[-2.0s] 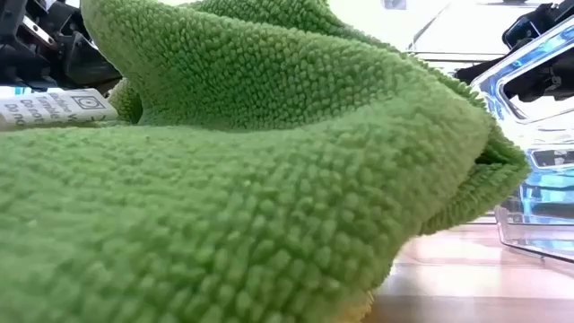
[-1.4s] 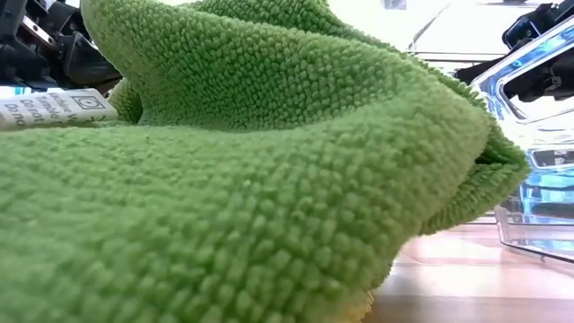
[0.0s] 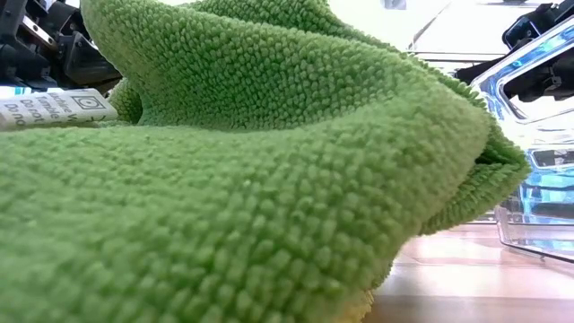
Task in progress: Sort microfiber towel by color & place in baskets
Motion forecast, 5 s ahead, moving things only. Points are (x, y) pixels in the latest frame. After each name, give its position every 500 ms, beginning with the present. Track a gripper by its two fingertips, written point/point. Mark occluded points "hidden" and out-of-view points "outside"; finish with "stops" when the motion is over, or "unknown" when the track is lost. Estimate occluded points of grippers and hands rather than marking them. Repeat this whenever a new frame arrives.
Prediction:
robot's left gripper: (140, 69)/(140, 69) (140, 67)/(140, 67) (144, 52)/(144, 52) (166, 25)/(166, 25) (138, 60)/(134, 52) (81, 112)/(74, 110) (64, 153)/(59, 153) (109, 93)/(109, 93) outside outside outside

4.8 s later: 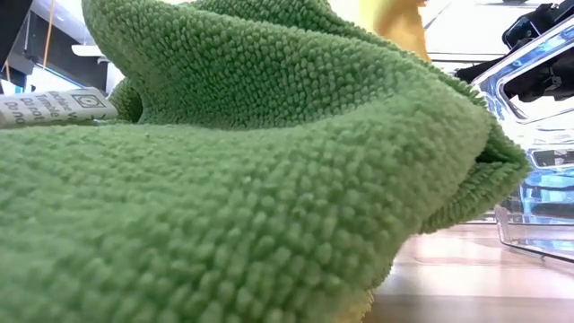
yellow towel: (395, 38) (401, 65) (448, 86) hidden hidden (439, 188) stops
robot's left gripper: outside outside (450, 33)/(450, 33) (403, 84)/(403, 84) (435, 128)/(435, 128) (417, 137)/(422, 134) (414, 117)/(420, 112) (407, 85)/(415, 76) (353, 31)/(359, 22) (326, 68)/(329, 60) (225, 70)/(225, 60)
robot's right gripper: (455, 77)/(455, 77) (455, 77)/(455, 77) (455, 77)/(455, 77) (455, 77)/(455, 77) (455, 77)/(455, 77) (455, 77)/(455, 77) (455, 77)/(455, 77) (455, 77)/(455, 77) (453, 76)/(453, 76) (443, 46)/(443, 46) (380, 24)/(380, 24)

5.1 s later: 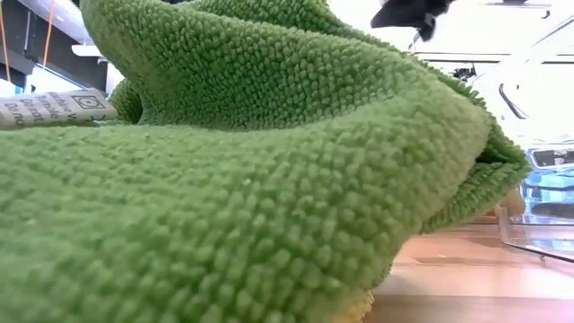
yellow towel: hidden hidden hidden hidden (318, 36) (361, 65) (431, 115) (501, 164) (529, 184) stops
robot's left gripper: (213, 65)/(212, 55) (177, 49)/(174, 38) (169, 52)/(166, 41) (167, 55)/(164, 44) (167, 55)/(163, 44) (170, 52)/(166, 41) (184, 32)/(182, 19) (186, 40)/(186, 27) (188, 47)/(188, 34) stops
robot's right gripper: (363, 23)/(363, 23) (299, 38)/(302, 43) (281, 139)/(285, 142) (286, 189)/(288, 188) (294, 57)/(295, 57) outside (518, 81)/(518, 81) (508, 144)/(508, 144) (513, 163)/(511, 164) (471, 115)/(475, 120) (497, 198)/(500, 197)

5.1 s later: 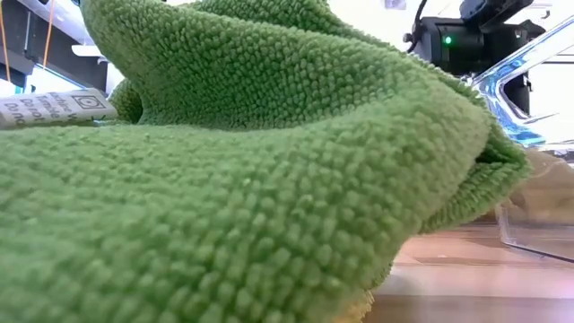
yellow towel: (529, 184) (529, 184) (529, 184) (529, 184) (529, 184) (529, 184) (529, 184) (528, 183) (524, 181) (520, 179) (517, 179)
robot's left gripper: (187, 48)/(187, 35) (189, 49)/(188, 37) (215, 47)/(216, 36) (261, 70)/(265, 62) (279, 113)/(286, 107) (275, 158)/(282, 154) (276, 159)/(284, 154) (275, 165)/(285, 160) (275, 231)/(279, 232) (298, 78)/(299, 78) outside
robot's right gripper: (497, 201)/(501, 200) (473, 125)/(478, 127) (471, 94)/(475, 97) (479, 86)/(480, 89) (473, 85)/(471, 93) (473, 85)/(469, 93) (471, 84)/(468, 92) (466, 82)/(464, 90) (458, 79)/(457, 88) (456, 76)/(457, 87) (472, 83)/(471, 93)

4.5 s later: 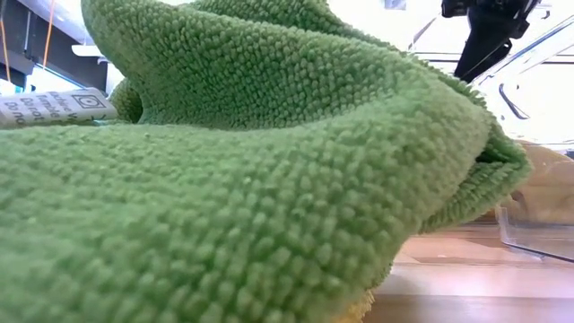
green towel: hidden hidden (401, 11) hidden (556, 166) (555, 188) (554, 202) stops
robot's left gripper: (298, 78)/(299, 78) outside outside outside outside outside outside outside (220, 25)/(218, 13) (184, 42)/(180, 30) (188, 20)/(183, 5)
robot's right gripper: (456, 76)/(457, 87) (472, 83)/(471, 93) (515, 101)/(517, 103) (524, 89)/(523, 96) (535, 78)/(532, 90) (539, 78)/(535, 90) (516, 48)/(510, 72) (468, 33)/(470, 66) (533, 46)/(559, 70) outside outside

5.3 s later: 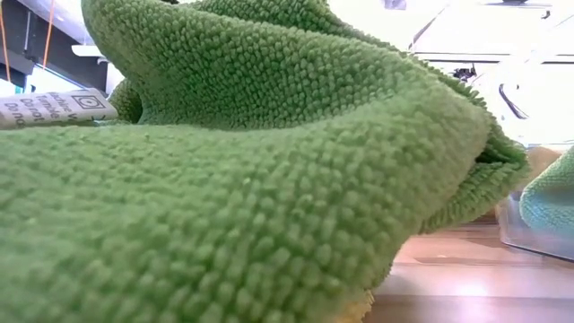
green towel with label: (242, 157) (242, 157) (242, 157) (242, 157) (242, 157) (262, 110) (287, 51) (307, 4) hidden hidden (567, 117)
green towel: (558, 197) (558, 201) (558, 202) (558, 202) (558, 202) (558, 202) (558, 202) (558, 202) (558, 202) (558, 202) (556, 211)
robot's left gripper: (191, 14)/outside (191, 14)/outside (171, 31)/(164, 20) outside (108, 25)/(98, 18) (107, 27)/(97, 20) (107, 27)/(97, 20) (108, 27)/(97, 20) (113, 27)/(103, 21) (130, 18)/(124, 12) (131, 19)/(125, 12)
robot's right gripper: outside outside outside outside outside/(286, 40) (257, 193)/(300, 200) (264, 66)/(266, 67) outside outside outside outside

